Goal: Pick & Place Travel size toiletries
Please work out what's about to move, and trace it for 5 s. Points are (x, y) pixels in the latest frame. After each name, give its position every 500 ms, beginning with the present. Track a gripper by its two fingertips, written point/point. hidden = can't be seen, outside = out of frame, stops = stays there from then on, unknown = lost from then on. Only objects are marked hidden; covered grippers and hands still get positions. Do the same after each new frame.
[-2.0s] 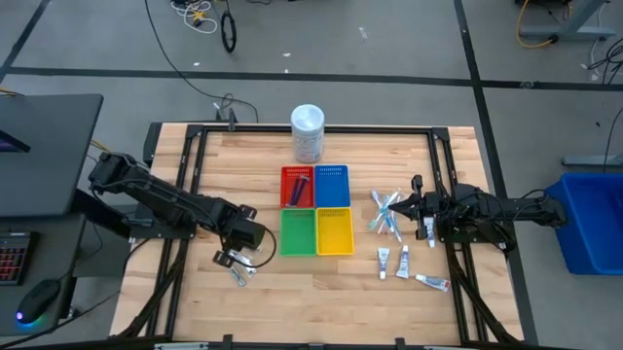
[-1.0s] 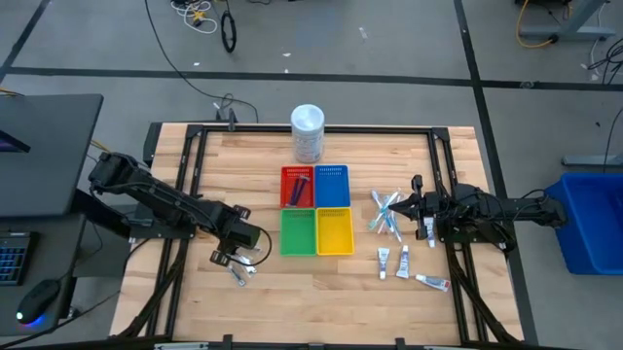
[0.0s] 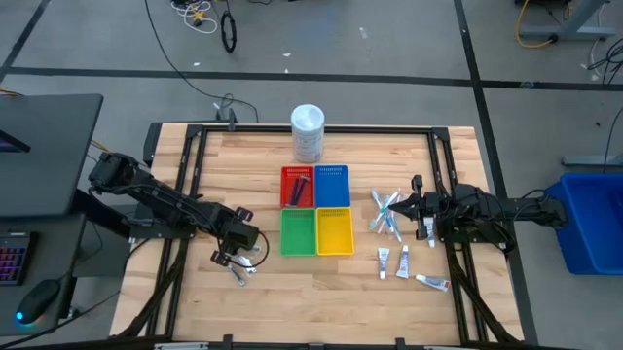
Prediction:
silver nail clipper: (252, 248) (252, 249) (252, 249) (254, 251) (260, 254) (280, 245) (294, 225) (301, 197) (303, 187) (306, 190) (316, 184)
robot's left gripper: (243, 239)/(238, 248) (245, 243)/(242, 247) (244, 243)/(242, 247) (244, 247)/(242, 251) (250, 248)/(248, 252) (269, 240)/(268, 244) (282, 223)/(281, 227) (291, 196)/(291, 200) (293, 189)/(293, 194) (294, 193)/(294, 197) (305, 188)/(306, 191)

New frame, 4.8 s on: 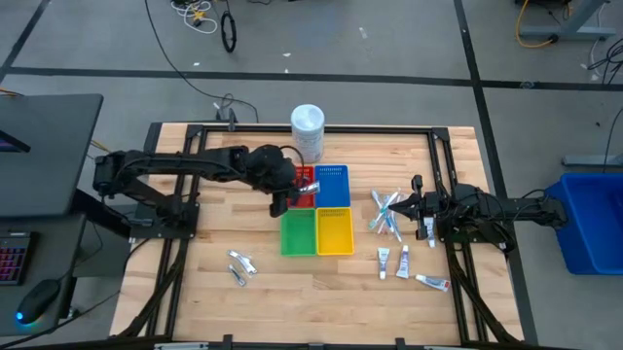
silver nail clipper: (310, 189) (326, 177) (333, 171) (334, 175) (334, 177) (333, 176) (333, 180) (332, 186) stops
robot's left gripper: (298, 191)/(299, 195) (318, 180)/(318, 183) (321, 173)/(321, 176) (324, 180)/(325, 183) (323, 180)/(324, 183) (323, 179)/(324, 183) (322, 178)/(325, 186) (317, 178)/(318, 184) (313, 181)/(313, 184) (290, 210)/(290, 210) (266, 228)/(265, 229)

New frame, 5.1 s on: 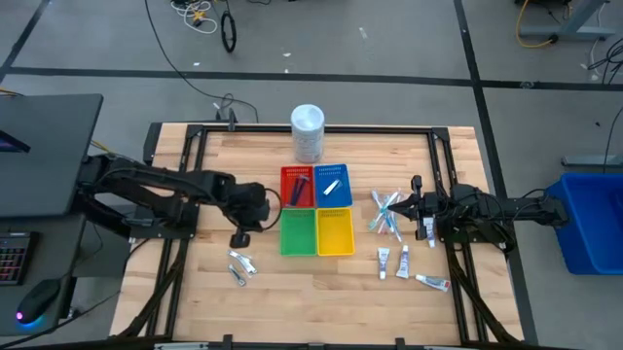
silver nail clipper: (239, 257) (239, 257) (239, 257) (239, 257) (239, 257) (239, 257) (240, 257) (240, 257) (241, 257) (244, 253) (252, 245)
robot's left gripper: (261, 231)/(261, 231) (244, 239)/(244, 240) (231, 248)/(231, 249) (234, 251)/(232, 255) (234, 246)/(230, 259) (231, 247)/(228, 259) (232, 251)/(229, 259) stops

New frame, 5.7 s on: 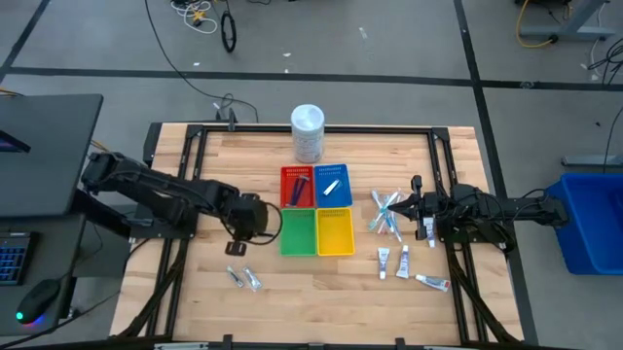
silver nail clipper: (263, 234) (279, 221) (289, 200) (296, 184) (318, 183) (333, 178) (338, 171) (340, 173) (337, 176) (336, 178) (332, 184)
robot's left gripper: (257, 232)/(255, 237) (272, 220)/(271, 224) (282, 200)/(282, 204) (288, 186)/(289, 190) (311, 186)/(311, 190) (323, 182)/(323, 186) (331, 168)/(331, 172) (329, 177)/(330, 180) (327, 179)/(328, 183) (324, 176)/(327, 182) (322, 177)/(326, 186)

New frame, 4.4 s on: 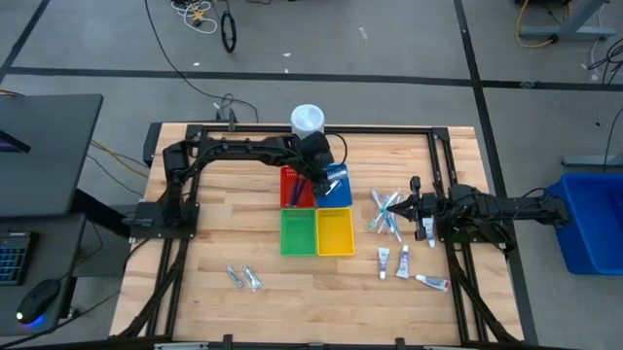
robot's left gripper: (325, 177)/(327, 182) (323, 176)/(327, 184) (314, 185)/(316, 191) (305, 211)/(305, 212) (286, 220)/(285, 221) (256, 232)/(256, 233) (243, 249)/(243, 249) (239, 262)/(237, 264) (232, 269)/(228, 273) (232, 268)/(224, 277) (237, 270)/(229, 280)

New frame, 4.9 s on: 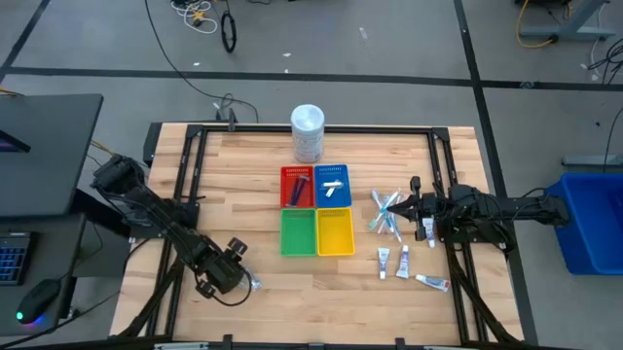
slim silver nail clipper: hidden hidden hidden hidden hidden hidden (322, 187) (329, 183) (334, 185) (342, 186) (342, 186)
robot's left gripper: (236, 270)/(228, 280) (237, 272)/(230, 281) (237, 276)/(232, 282) (235, 278)/(233, 281) (256, 268)/(254, 271) (305, 210)/(305, 214) (322, 190)/(323, 193) (326, 183)/(327, 187) (326, 187)/(328, 198) (312, 201)/(312, 208) (304, 204)/(304, 205)

